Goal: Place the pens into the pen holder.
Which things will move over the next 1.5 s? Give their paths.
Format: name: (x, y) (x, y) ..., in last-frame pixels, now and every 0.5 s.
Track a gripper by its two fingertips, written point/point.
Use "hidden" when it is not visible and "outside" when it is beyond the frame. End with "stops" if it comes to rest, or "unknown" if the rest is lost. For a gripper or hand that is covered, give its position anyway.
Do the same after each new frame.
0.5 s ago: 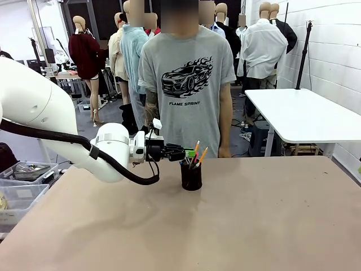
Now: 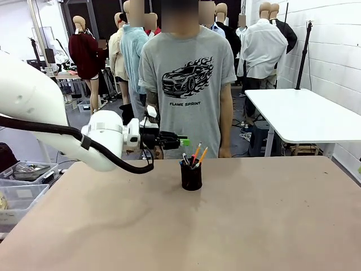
robot's left gripper: (190, 143)/(188, 139) (153, 141)/(150, 137) (83, 178)/(77, 174) (74, 173)/(67, 169)

